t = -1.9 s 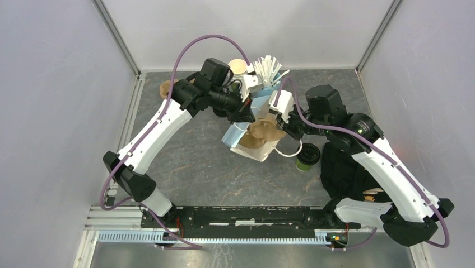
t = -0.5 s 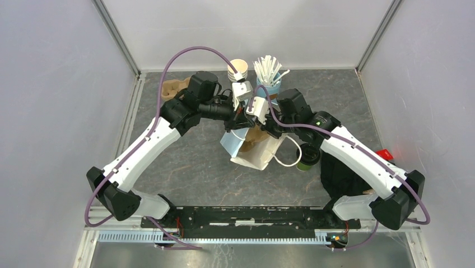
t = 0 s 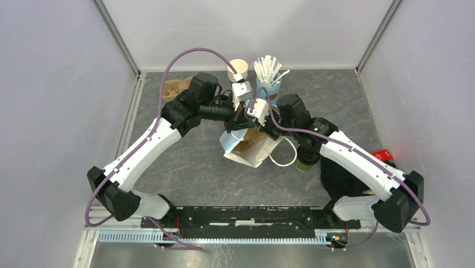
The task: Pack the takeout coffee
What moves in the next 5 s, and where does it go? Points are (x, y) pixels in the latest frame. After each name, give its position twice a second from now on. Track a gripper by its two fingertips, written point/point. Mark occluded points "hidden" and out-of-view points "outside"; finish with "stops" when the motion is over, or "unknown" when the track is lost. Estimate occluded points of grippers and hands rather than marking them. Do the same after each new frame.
light blue paper bag: (252, 138) (250, 136) (251, 136) (250, 132) (251, 129) (250, 127) (246, 122) (245, 122) (245, 122) (252, 132) (260, 140)
brown cardboard cup carrier: (252, 138) (253, 137) (254, 136) (255, 133) hidden (249, 130) (246, 126) hidden (244, 127) hidden hidden
robot's left gripper: (255, 126)/(255, 126) (256, 125)/(256, 125) (256, 125)/(256, 125) (256, 126)/(256, 126) (255, 126)/(255, 126) (250, 123)/(250, 123) (249, 113)/(249, 113) (247, 113)/(247, 113) (238, 98)/(238, 98) (223, 99)/(238, 100) (204, 128)/(225, 119)
robot's right gripper: (258, 128)/(258, 128) (262, 126)/(263, 123) (263, 121)/(268, 116) (260, 118)/(269, 113) (253, 110)/(262, 106) (263, 103)/(282, 93) (272, 109)/(296, 102) (278, 114)/(287, 113) (273, 105)/(273, 105) (256, 118)/(256, 118) (258, 114)/(258, 114)

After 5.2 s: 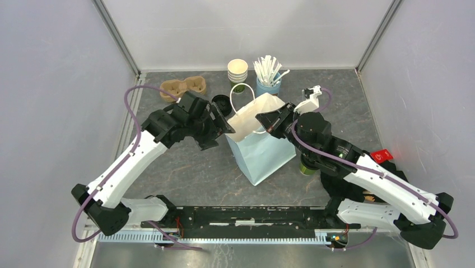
light blue paper bag: (260, 139) (260, 139) (256, 137) (249, 134) (246, 134) stops
green coffee cup with black lid: (309, 161) (309, 161) (309, 161) (310, 161) (310, 161) (310, 161) (310, 161) (310, 161) (310, 161) (310, 157) (305, 125)
robot's left gripper: (218, 143)/(233, 131) (229, 142)/(234, 134) (229, 131)/(230, 131) (217, 122)/(217, 122) (211, 127)/(216, 125) (212, 124)/(218, 123) (213, 125)/(220, 124) (214, 124)/(220, 123) (214, 123)/(220, 122) (210, 122)/(220, 121) (216, 119)/(216, 119)
robot's right gripper: (257, 115)/(257, 115) (257, 115)/(257, 115) (257, 115)/(257, 115) (247, 126)/(259, 125) (289, 130)/(315, 122) (306, 148)/(329, 144) (303, 158)/(323, 152) (303, 159)/(321, 154) (302, 159)/(321, 154) (304, 158)/(320, 152) (307, 130)/(325, 122)

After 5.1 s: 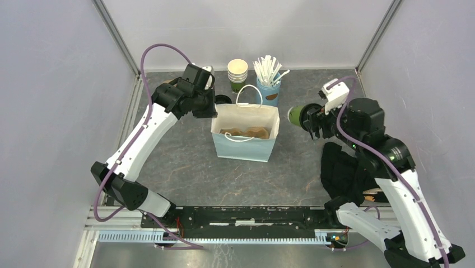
light blue paper bag: (245, 132) (239, 132) (235, 133) (234, 134) (234, 139) (235, 140) (237, 142) (236, 147) (237, 149) (236, 146) (233, 142)
green coffee cup with black lid: (304, 116) (274, 125) (252, 132) (240, 138) hidden hidden hidden hidden hidden hidden hidden
robot's left gripper: (216, 115)/(216, 115) (212, 113)/(212, 113) (210, 116)/(210, 116) (208, 120)/(208, 120) (206, 124)/(206, 124) (207, 128)/(207, 128) (209, 135)/(209, 135) (207, 145)/(207, 145) (210, 150)/(210, 150) stops
robot's right gripper: (305, 121)/(322, 111) (284, 126)/(294, 110) (256, 147)/(261, 127) (244, 148)/(250, 127) (239, 148)/(241, 128) (241, 149)/(241, 130) (245, 151)/(244, 133) (240, 151)/(238, 133) (246, 152)/(243, 135) (250, 150)/(246, 134) (243, 141)/(240, 124)

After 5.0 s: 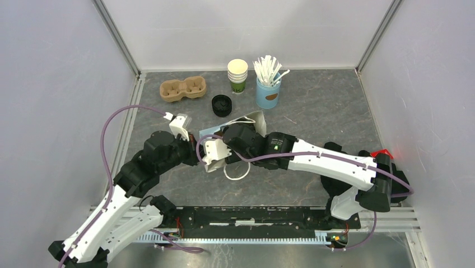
light blue paper bag: (233, 142) (233, 143) (233, 143) (232, 144) (231, 142) (230, 144) (229, 144) (220, 137) (223, 138) (238, 153) (245, 152)
brown cardboard cup carrier: hidden hidden hidden hidden hidden (231, 152) (228, 153) (223, 148) (225, 150) (237, 162) (241, 155)
robot's left gripper: (209, 149)/(209, 149) (207, 151)/(207, 151) (207, 151)/(207, 151) (207, 150)/(207, 150) (205, 148)/(205, 148) (207, 150)/(207, 150) (202, 151)/(202, 151) (195, 144)/(195, 144) (201, 146)/(201, 146) (219, 155)/(219, 155) (221, 139)/(221, 139)
robot's right gripper: (242, 141)/(240, 123) (240, 146)/(237, 129) (238, 143)/(235, 127) (240, 145)/(237, 129) (237, 144)/(235, 127) (236, 152)/(235, 135) (237, 155)/(235, 138) (231, 148)/(226, 132) (230, 146)/(226, 130) (250, 168)/(249, 150) (250, 161)/(251, 144)

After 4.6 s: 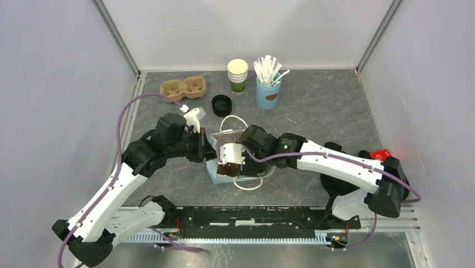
light blue paper bag: (240, 155) (246, 151) (247, 151) (246, 150) (246, 148) (245, 147) (243, 144) stops
brown cardboard cup carrier: (239, 164) (241, 153) hidden hidden hidden hidden hidden hidden hidden hidden hidden
robot's left gripper: (218, 155)/(218, 155) (222, 138)/(222, 138) (219, 151)/(219, 151) stops
robot's right gripper: (251, 169)/(250, 152) (249, 160)/(251, 142) (253, 158)/(253, 141) (256, 159)/(255, 141) (256, 152)/(255, 135) (262, 148)/(260, 131) (255, 141)/(252, 124) (254, 143)/(250, 127) (253, 144)/(247, 128) (252, 139)/(246, 124) (250, 141)/(244, 126)

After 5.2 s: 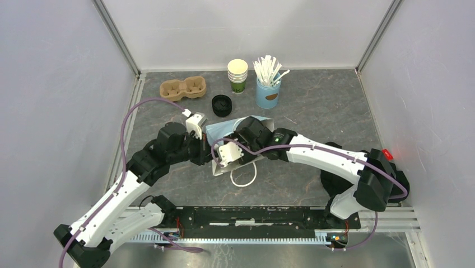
light blue paper bag: (240, 144) (240, 150) (238, 149) (236, 148) (235, 148) (234, 148) (233, 148) (234, 148) (242, 152) stops
robot's left gripper: (218, 154)/(218, 154) (215, 159)/(215, 159) (215, 159)/(215, 159) (215, 159)/(215, 159) (214, 160)/(214, 160) (213, 159)/(213, 159) (214, 160)/(214, 160) (212, 157)/(212, 157) (217, 151)/(217, 151) (223, 144)/(223, 144) (211, 141)/(211, 141)
robot's right gripper: (249, 146)/(244, 131) (253, 148)/(247, 132) (250, 146)/(244, 131) (246, 142)/(240, 127) (246, 144)/(240, 129) (245, 143)/(241, 127) (244, 147)/(240, 131) (242, 146)/(239, 131) (249, 161)/(250, 144) (256, 173)/(259, 156) (249, 170)/(250, 153)

